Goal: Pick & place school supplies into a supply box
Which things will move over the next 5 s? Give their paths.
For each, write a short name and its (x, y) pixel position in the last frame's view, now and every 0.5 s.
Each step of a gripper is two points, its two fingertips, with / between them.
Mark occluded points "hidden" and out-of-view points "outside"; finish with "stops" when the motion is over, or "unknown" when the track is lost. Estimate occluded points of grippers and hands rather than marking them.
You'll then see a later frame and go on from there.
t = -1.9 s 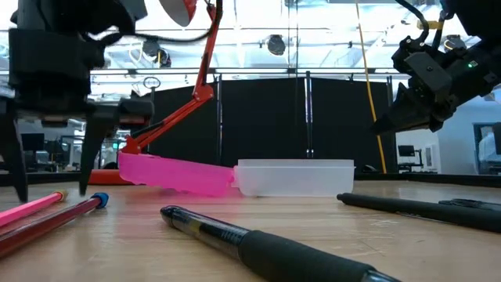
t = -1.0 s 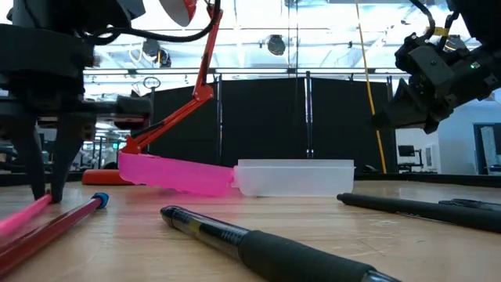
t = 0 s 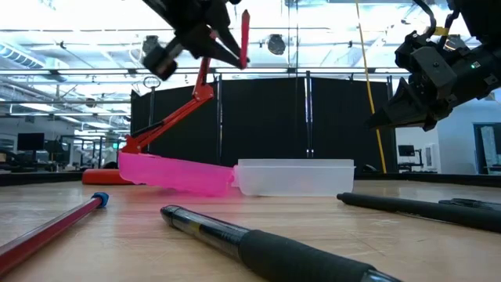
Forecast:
pink pencil: (244, 40) (278, 101) (283, 134) (274, 156) hidden hidden hidden hidden hidden hidden hidden
robot's left gripper: (245, 61)/(244, 62) (279, 115)/(278, 116) (272, 140)/(271, 141) (268, 163)/(266, 164) (264, 174)/(257, 178) (265, 169)/(259, 172) (267, 147)/(260, 151) (262, 71)/(261, 72) outside (127, 35)/(127, 35) (133, 78)/(133, 78)
robot's right gripper: (361, 120)/(361, 120) (360, 119)/(360, 119) (361, 125)/(361, 125) (360, 125)/(360, 125) (359, 123)/(359, 123) (359, 123)/(359, 123) (358, 121)/(358, 121) (358, 121)/(358, 121) (357, 119)/(357, 119) (358, 121)/(358, 121) (347, 112)/(347, 112)

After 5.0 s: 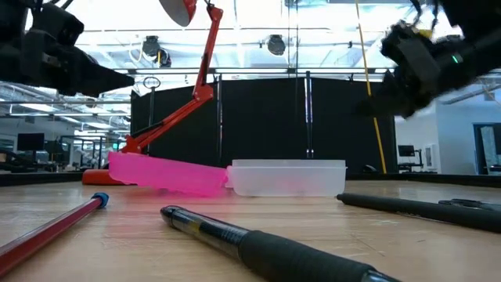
black pen with clip: (474, 206) (474, 206) (474, 206) (474, 206) (474, 206) (472, 206) (471, 163) (427, 77) (323, 79) hidden hidden
robot's left gripper: (134, 79)/(134, 78) (140, 88)/(140, 88) (137, 90)/(137, 90) (136, 94)/(136, 94) (135, 98)/(135, 97) (135, 97)/(135, 97) (133, 101)/(133, 101) (132, 104)/(132, 104) (131, 107)/(131, 107) stops
robot's right gripper: (344, 109)/(344, 109) (358, 24)/(358, 24) outside outside outside outside outside (453, 61)/(457, 63) (300, 71)/(303, 73) (269, 149)/(272, 150) (272, 170)/(275, 171)

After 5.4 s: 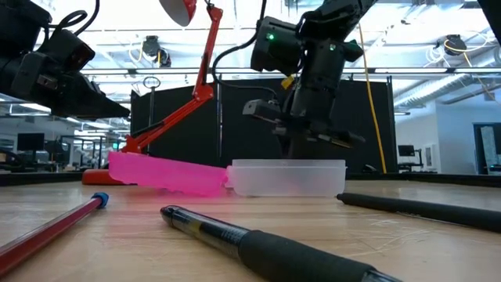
red pencil with blue cap: (47, 231) (47, 231) (47, 231) (47, 231) (47, 231) (47, 231) (47, 231) (47, 231) (47, 231) (46, 232) (120, 117)
robot's left gripper: (130, 111)/(130, 111) (130, 111)/(129, 111) (129, 111)/(129, 111) (132, 104)/(131, 104) (134, 94)/(134, 94) (167, 45)/(166, 44) (182, 93)/(171, 96) (145, 130)/(92, 139) (136, 198)/(75, 207) (118, 211)/(106, 212) (154, 136)/(151, 137)
robot's right gripper: (282, 183)/(287, 184) (269, 165)/(282, 170) (289, 29)/(296, 37) (321, 19)/(321, 20) (335, 55)/(335, 55) (340, 55)/(340, 55) (345, 53)/(345, 53) (346, 61)/(346, 61) (346, 59)/(346, 59) (346, 59)/(346, 59) (348, 65)/(348, 65)

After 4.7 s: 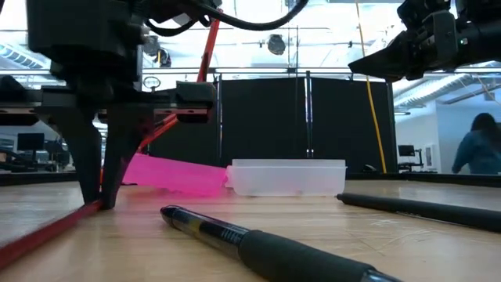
red pencil with blue cap: (46, 233) (169, 39) (278, 55) (267, 121) (260, 161) hidden hidden hidden hidden hidden hidden
robot's left gripper: (114, 211)/(107, 212) (203, 74)/(200, 76) (268, 79)/(267, 80) (263, 145)/(262, 146) (257, 160)/(257, 160) (259, 140)/(255, 142) outside (131, 29)/(130, 29) (126, 74)/(126, 74) (126, 82)/(125, 82) (128, 71)/(126, 71)
robot's right gripper: (346, 60)/(346, 60) (348, 66)/(348, 66) (349, 75)/(349, 75) (350, 77)/(350, 77) (350, 76)/(350, 76) (350, 76)/(350, 76) (349, 72)/(349, 72) (348, 67)/(348, 67) (349, 80)/(349, 80) (328, 28)/(328, 28) (354, 24)/(354, 24)

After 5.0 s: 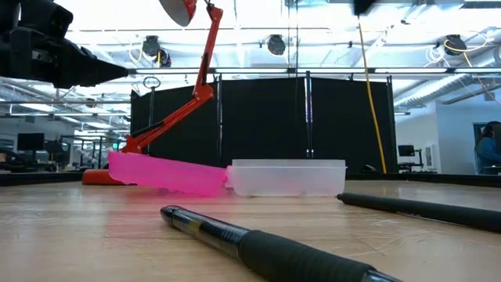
matte black pen: (427, 211) (427, 211) (427, 211) (426, 210) (425, 189) (402, 97) (318, 114) hidden hidden hidden hidden
robot's left gripper: (128, 71)/(126, 71) (128, 60)/(127, 59) (126, 50)/(125, 49) (127, 50)/(125, 49) (127, 49)/(125, 48) (127, 49)/(125, 48) (127, 46)/(125, 45) (127, 46)/(125, 46) (127, 46)/(125, 45) (126, 43)/(125, 42) (127, 42)/(125, 40)
robot's right gripper: (354, 24)/(354, 24) (371, 78)/(374, 80) (406, 179)/(445, 181) (454, 256)/(480, 250) outside (417, 102)/(421, 104) (295, 114)/(298, 115) (283, 173)/(286, 174) (272, 154)/(286, 159) (307, 0)/(312, 15) outside

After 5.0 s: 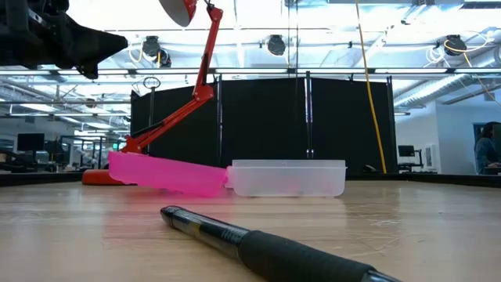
black gel pen with rubber grip: (276, 252) (276, 252) (276, 252) (276, 252) (276, 252) (276, 252) (276, 252) (292, 250) (288, 239) (230, 223) (235, 223)
robot's left gripper: (127, 42)/(125, 40) (128, 52)/(127, 50) (126, 75)/(124, 74) (150, 54)/(149, 54) (224, 40)/(210, 36) (241, 132)/(182, 143) (219, 162)/(131, 184) (238, 235)/(165, 267) (183, 250)/(176, 252) (190, 153)/(189, 154) (150, 139)/(148, 139)
robot's right gripper: outside (350, 11)/(350, 11) (375, 38)/(375, 38) (375, 38)/(375, 38) (374, 46)/(374, 46) (374, 46)/(374, 46) (374, 47)/(374, 47) (372, 54)/(372, 54) (372, 54)/(372, 54) (372, 53)/(372, 53) (370, 57)/(370, 57)

